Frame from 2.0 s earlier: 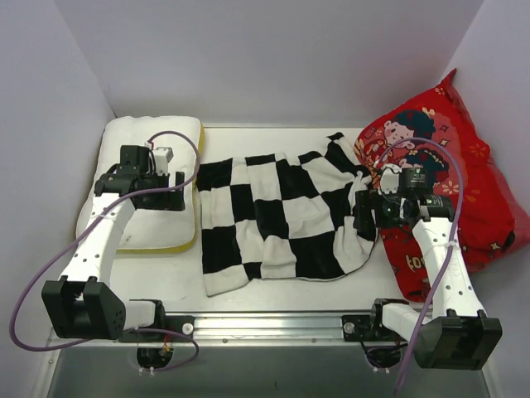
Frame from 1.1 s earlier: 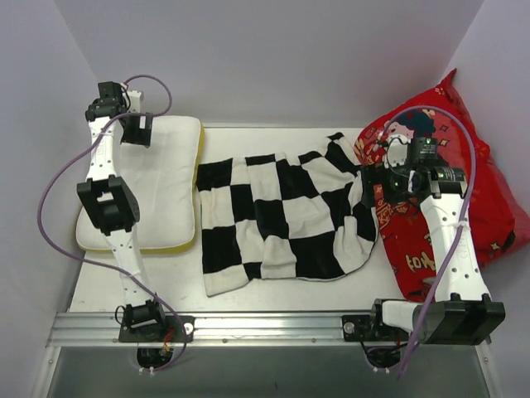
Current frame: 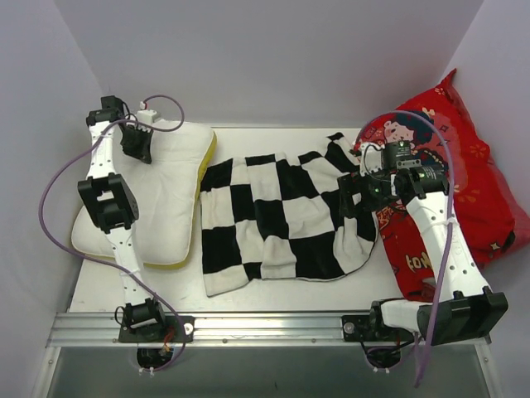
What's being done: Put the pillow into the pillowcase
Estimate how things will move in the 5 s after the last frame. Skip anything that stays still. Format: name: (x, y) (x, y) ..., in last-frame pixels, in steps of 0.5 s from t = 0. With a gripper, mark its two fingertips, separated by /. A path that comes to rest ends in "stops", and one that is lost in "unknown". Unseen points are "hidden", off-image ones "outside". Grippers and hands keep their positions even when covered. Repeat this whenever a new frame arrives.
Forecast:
white pillow with yellow edge: (146, 191) (149, 154) (159, 180) (162, 194) (173, 217) (186, 240) (199, 234) (206, 206) (210, 184) (218, 201) (221, 208)
black and white checkered pillowcase: (285, 216) (285, 216) (285, 216) (285, 216) (287, 216) (290, 216) (292, 215) (295, 213) (297, 211) (304, 209) (311, 208)
robot's left gripper: (151, 162)/(151, 162) (141, 135)/(141, 135) (159, 162)/(159, 162) (164, 182)/(164, 182) (168, 192)/(168, 192) (204, 235)/(204, 235) (221, 216)/(221, 216) (238, 218)/(238, 218) (225, 189)/(225, 189) (239, 190)/(241, 191) (241, 192)/(246, 217)
robot's right gripper: (340, 213)/(369, 202) (305, 197)/(326, 192) (260, 203)/(276, 198) (259, 217)/(266, 214) (269, 201)/(271, 201) (278, 198)/(281, 197) (277, 211)/(279, 210) (280, 215)/(282, 214) (277, 200)/(279, 199) (283, 199)/(288, 198) (317, 213)/(329, 214)

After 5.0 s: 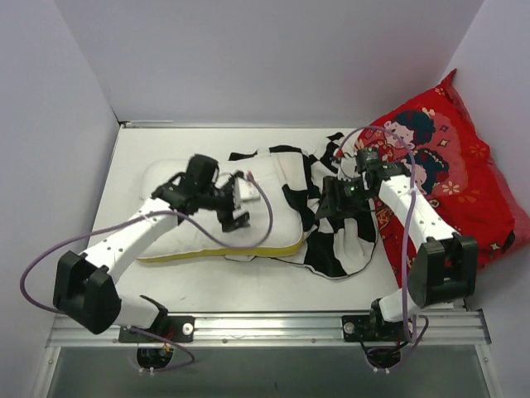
white pillow with yellow edge: (221, 208) (221, 208) (219, 201) (219, 201) (218, 201) (220, 199) (221, 207) (226, 208) (224, 221) (224, 227) (224, 227)
black and white checkered pillowcase: (311, 208) (311, 208) (311, 206) (311, 205) (311, 203) (311, 203) (312, 206) (313, 207) (313, 221) (314, 225) (314, 226)
robot's left gripper: (246, 198)/(250, 224) (258, 239)/(258, 242) (258, 219)/(258, 219) (260, 217)/(260, 217) (256, 219)/(256, 219) (255, 219)/(255, 219) (263, 240)/(263, 240) (274, 231)/(274, 231) (258, 259)/(259, 262) (256, 231)/(259, 246) (258, 246)/(259, 262)
robot's right gripper: (316, 217)/(328, 218) (314, 244)/(326, 247) (309, 234)/(326, 239) (294, 227)/(312, 235) (284, 221)/(303, 230) (296, 220)/(299, 221) (294, 237)/(297, 237) (289, 246)/(292, 246) (298, 227)/(309, 228) (298, 200)/(308, 200) (295, 249)/(309, 245)

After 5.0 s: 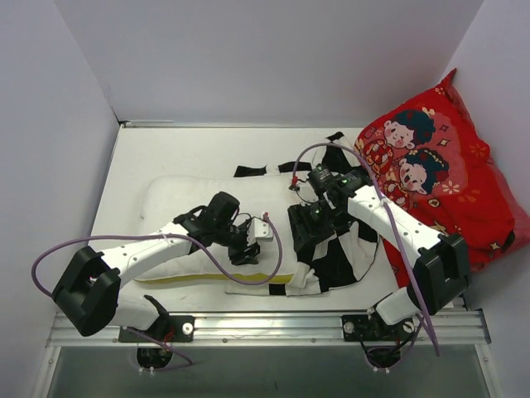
white pillow with yellow edge: (224, 227) (224, 229) (224, 230) (225, 230) (227, 231) (227, 240) (228, 241) (229, 241) (229, 241) (231, 245) (222, 232)
black and white checkered pillowcase: (314, 226) (314, 226) (315, 226) (315, 226) (316, 225) (321, 230) (323, 232) (323, 232) (323, 232) (321, 231) (308, 221)
robot's left gripper: (258, 246)/(259, 262) (267, 250)/(267, 265) (270, 251)/(269, 263) (271, 255)/(271, 257) (275, 249)/(275, 249) (244, 196)/(250, 212) (239, 182)/(246, 197) (251, 199)/(252, 205) (251, 200)/(252, 207) (257, 205)/(257, 205) (238, 188)/(238, 188)
robot's right gripper: (295, 249)/(309, 245) (299, 258)/(310, 256) (299, 254)/(310, 252) (295, 249)/(298, 248) (284, 242)/(287, 242) (294, 278)/(296, 277) (287, 173)/(308, 163) (284, 179)/(301, 173) (276, 185)/(289, 182) (261, 183)/(263, 183) (226, 156)/(242, 159)

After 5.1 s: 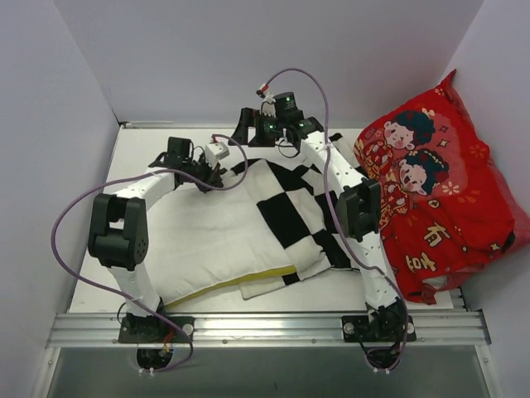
white pillow with yellow edge: (219, 227) (203, 209) (204, 211) (206, 209) (211, 202) (214, 196) (215, 195) (217, 192) (216, 194) stops
black and white checkered pillowcase: (303, 217) (289, 197) (287, 192) (287, 186) (288, 177) (289, 170) (288, 170) (289, 171) (293, 180) stops
robot's left gripper: (223, 184)/(223, 184) (196, 164)/(209, 175) (228, 239)/(229, 264) (246, 232)/(246, 232) (247, 219)/(247, 219) (259, 197)/(259, 197) (257, 196)/(257, 196) (262, 191)/(262, 191) (255, 211)/(257, 211) (215, 181)/(227, 184) (197, 205)/(209, 206)
robot's right gripper: (229, 143)/(250, 145) (292, 177)/(309, 179) (290, 243)/(308, 248) (283, 242)/(301, 247) (277, 235)/(279, 236) (279, 229)/(294, 231) (278, 200)/(293, 207) (254, 225)/(257, 225) (282, 224)/(291, 225) (264, 189)/(280, 183) (278, 191)/(283, 188)

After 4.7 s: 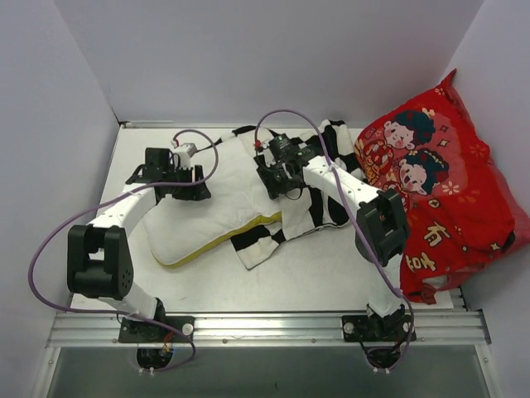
white pillow with yellow edge: (214, 196) (214, 196) (214, 197) (214, 197) (215, 209) (219, 221) (229, 231) (235, 241) (237, 243) (239, 239) (232, 231)
black and white checkered pillowcase: (293, 184) (293, 184) (293, 184) (290, 184) (290, 213) (290, 227) (294, 236) (298, 243) (300, 244) (304, 241) (299, 223)
robot's left gripper: (197, 193)/(211, 194) (199, 206)/(207, 206) (201, 206)/(208, 206) (204, 206)/(208, 206) (212, 214)/(214, 214) (209, 153)/(222, 165) (224, 186)/(225, 190) (230, 207)/(230, 207) (234, 200)/(234, 200) (248, 197)/(248, 197) (232, 194)/(232, 194)
robot's right gripper: (272, 196)/(283, 190) (271, 191)/(274, 190) (274, 190)/(277, 189) (253, 192)/(255, 191) (262, 225)/(264, 225) (270, 257)/(273, 252) (291, 155)/(308, 151) (277, 193)/(290, 190) (267, 188)/(268, 188) (246, 167)/(248, 167) (222, 150)/(225, 151)

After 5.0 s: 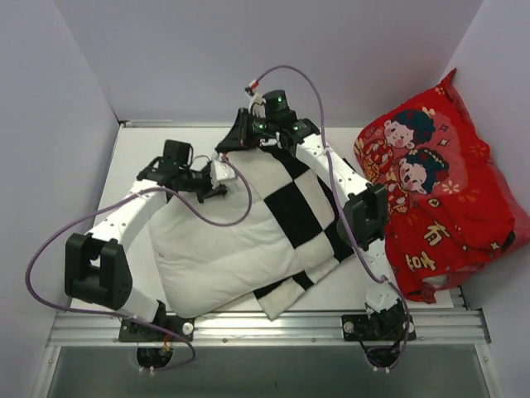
white pillow with yellow edge: (232, 231) (211, 231) (211, 231) (222, 203) (222, 204) (227, 201) (232, 178) (222, 198) (215, 200) (214, 201) (211, 208)
black and white checkered pillowcase: (298, 222) (285, 209) (285, 209) (285, 172) (277, 169) (278, 168) (293, 167) (284, 175) (282, 179) (283, 179) (285, 193)
robot's left gripper: (227, 191)/(227, 191) (196, 189)/(199, 195) (214, 209)/(221, 229) (218, 187)/(233, 201) (244, 198)/(259, 216) (255, 212)/(255, 212) (257, 172)/(257, 172) (248, 211)/(249, 211) (210, 188)/(222, 189) (193, 203)/(204, 201) (208, 197)/(209, 197)
robot's right gripper: (220, 146)/(222, 147) (243, 139)/(258, 141) (277, 209)/(290, 208) (284, 156)/(303, 157) (294, 202)/(314, 213) (280, 216)/(291, 223) (270, 229)/(272, 229) (281, 230)/(289, 231) (261, 177)/(275, 171) (258, 193)/(262, 190) (228, 205)/(229, 205)

